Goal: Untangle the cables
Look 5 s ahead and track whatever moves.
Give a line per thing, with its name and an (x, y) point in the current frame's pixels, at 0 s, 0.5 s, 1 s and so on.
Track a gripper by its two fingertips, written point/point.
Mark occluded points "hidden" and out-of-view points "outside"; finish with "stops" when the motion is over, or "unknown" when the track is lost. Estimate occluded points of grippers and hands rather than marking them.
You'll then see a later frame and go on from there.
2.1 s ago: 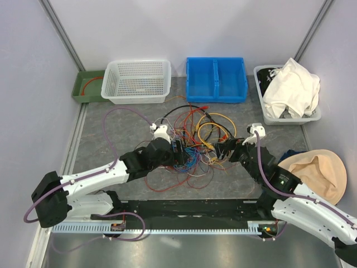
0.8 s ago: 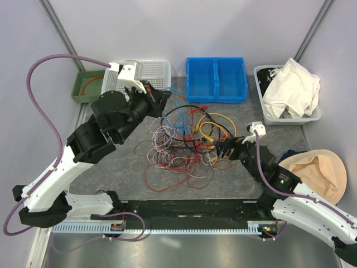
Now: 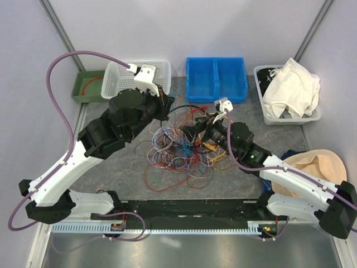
thin blue wire: (186, 149) (188, 142) (204, 114) (216, 79) (200, 81) (208, 84) (208, 85) (206, 92) (205, 104) (203, 114) (199, 119)
robot's left gripper: (174, 98)/(174, 98) (165, 101)/(165, 101) (138, 119)/(159, 118) (164, 120)/(179, 128) (182, 117)/(198, 130) (193, 110)/(204, 118) (197, 74)/(197, 74) (184, 55)/(184, 55) (200, 79)/(200, 79) (205, 91)/(205, 91) (208, 99)/(208, 99)
robot's right gripper: (181, 126)/(196, 119) (180, 115)/(180, 115) (206, 62)/(206, 62) (211, 52)/(211, 52) (203, 62)/(203, 62) (211, 67)/(211, 67) (229, 82)/(229, 82) (224, 96)/(224, 96) (208, 102)/(208, 102) (203, 111)/(204, 111) (197, 111)/(197, 111)

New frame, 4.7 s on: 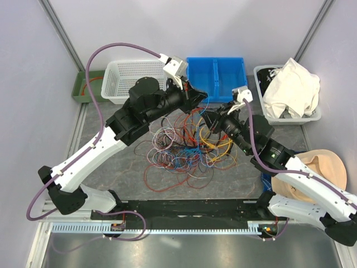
thin blue wire: (202, 117) (198, 120) (214, 98) (223, 82) (226, 61) (239, 54) (238, 45) (234, 51) (231, 58) (228, 73) (226, 79)
robot's left gripper: (208, 94)/(208, 94) (197, 101)/(202, 103) (162, 124)/(181, 122) (154, 152)/(170, 145) (154, 166)/(169, 160) (155, 167)/(169, 161) (155, 170)/(169, 164) (156, 168)/(170, 162) (158, 170)/(172, 164) stops
robot's right gripper: (201, 110)/(202, 109) (202, 107)/(202, 107) (221, 65)/(221, 65) (233, 34)/(233, 34) outside outside outside outside outside (238, 38)/(238, 38) (230, 61)/(235, 65)

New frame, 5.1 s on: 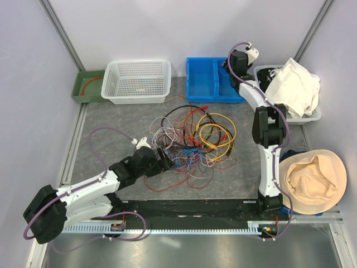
yellow ethernet cable: (212, 135) (212, 135) (212, 135) (212, 135) (211, 135) (204, 132) (197, 130) (189, 133) (191, 136) (184, 134) (180, 137)
yellow ethernet cable: (219, 135) (219, 135) (219, 135) (219, 135) (219, 135) (218, 135) (215, 135) (212, 137) stops
thin yellow wire: (218, 151) (218, 151) (218, 151) (218, 151) (217, 151) (214, 152) (209, 155) (201, 157) (200, 160) stops
thin yellow wire: (214, 159) (214, 159) (214, 159) (214, 159) (213, 159) (212, 159) (208, 160) (200, 163) (199, 166) stops
robot's left gripper: (160, 169)/(173, 163) (161, 171)/(174, 165) (160, 173)/(174, 168) (160, 171)/(173, 165) (162, 167)/(175, 162) (160, 165)/(173, 160) (157, 153)/(169, 150) (161, 131)/(171, 136) (162, 125)/(173, 133) (171, 128)/(183, 138) (186, 126)/(193, 131)
robot's right gripper: (228, 62)/(238, 69) (231, 65)/(245, 74) (217, 90)/(234, 96) (207, 119)/(221, 121) (205, 147)/(219, 145) (203, 147)/(204, 147) (193, 143)/(193, 143) (186, 147)/(186, 147) (193, 149)/(193, 149) (187, 145)/(187, 145) (185, 149)/(185, 149)

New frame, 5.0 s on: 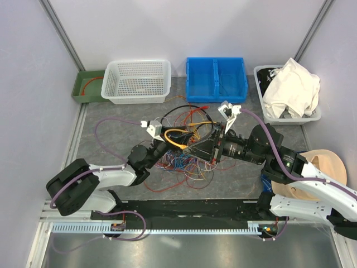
yellow ethernet cable: (180, 137) (174, 124) (161, 88) (146, 66) (141, 67) (146, 79) (146, 83) stops
yellow ethernet cable: (211, 138) (212, 139) (214, 141) (215, 141) (215, 141) (215, 141) (215, 141) (215, 141) (213, 141) (209, 140) (198, 115)
thin yellow wire: (198, 160) (200, 163) (203, 165) (204, 166) (204, 166) (204, 166) (204, 166) (204, 166) (204, 166) (204, 166) (188, 143)
thin yellow wire: (198, 166) (201, 171) (205, 177) (206, 178) (206, 178) (206, 178) (206, 178) (206, 178) (206, 178) (206, 178) (193, 132)
robot's left gripper: (186, 126)/(193, 131) (176, 102)/(176, 102) (141, 64)/(141, 64) (132, 70)/(132, 70) (133, 63)/(133, 63) (117, 69)/(131, 61) (166, 91)/(184, 87) (200, 138)/(215, 145) (218, 151)/(225, 158) (216, 158)/(216, 158) (192, 122)/(192, 122)
robot's right gripper: (185, 149)/(185, 149) (198, 145)/(207, 137) (208, 142)/(223, 137) (207, 144)/(223, 139) (202, 146)/(218, 140) (199, 146)/(215, 140) (204, 145)/(223, 142) (232, 140)/(245, 145) (240, 137)/(253, 143) (238, 138)/(253, 143) (228, 138)/(243, 142)

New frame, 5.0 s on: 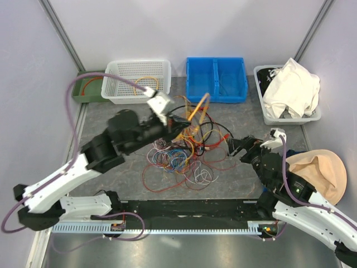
yellow ethernet cable: (198, 114) (182, 127) (176, 126) (175, 121) (172, 127) (177, 125) (186, 115) (192, 119) (190, 134) (185, 115) (156, 73)
thin yellow wire: (188, 142) (174, 153) (172, 154) (172, 154) (172, 154) (172, 154) (175, 154) (177, 154) stops
thin yellow wire: (192, 131) (135, 185) stops
robot's left gripper: (192, 122)/(192, 122) (182, 135)/(182, 135) (180, 137)/(180, 137) (180, 136)/(180, 136) (176, 134)/(176, 134) (179, 138)/(179, 138) (164, 131)/(176, 138) (150, 120)/(171, 126) (177, 113)/(195, 122) (179, 112)/(179, 112) (148, 78)/(148, 78)
robot's right gripper: (228, 138)/(243, 142) (205, 131)/(218, 133) (187, 126)/(194, 131) (185, 121)/(191, 128) (189, 120)/(198, 124) (181, 121)/(182, 121) (196, 113)/(196, 113) (206, 117)/(206, 117) (204, 133)/(204, 133) (202, 135)/(210, 131) (209, 132)/(221, 129)

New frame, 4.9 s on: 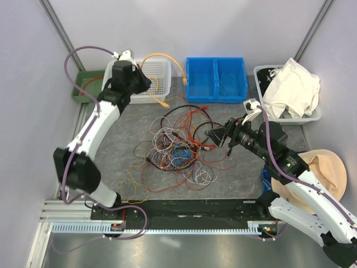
yellow ethernet cable: (161, 75) (140, 66) (136, 78) (132, 84) stops
thin yellow wire: (178, 154) (178, 154) (178, 154) (178, 154) (178, 154) (178, 154) (184, 139) (189, 131) (192, 135) (190, 129) (173, 84)
robot's left gripper: (151, 82)/(151, 82) (133, 76)/(133, 76) (119, 78)/(133, 68) (167, 97)/(185, 94) (164, 145)/(181, 145) (153, 150)/(169, 149) (145, 145)/(161, 143) (157, 124)/(172, 131) (179, 123)/(190, 137) (194, 122)/(194, 122) (163, 73)/(163, 73)
robot's right gripper: (206, 131)/(218, 127) (213, 138)/(226, 136) (212, 138)/(226, 136) (212, 142)/(226, 141) (200, 153)/(211, 152) (195, 148)/(198, 148) (196, 127)/(196, 127) (206, 113)/(206, 113) (210, 120)/(210, 120) (212, 122)/(213, 121) (213, 125)/(229, 120)

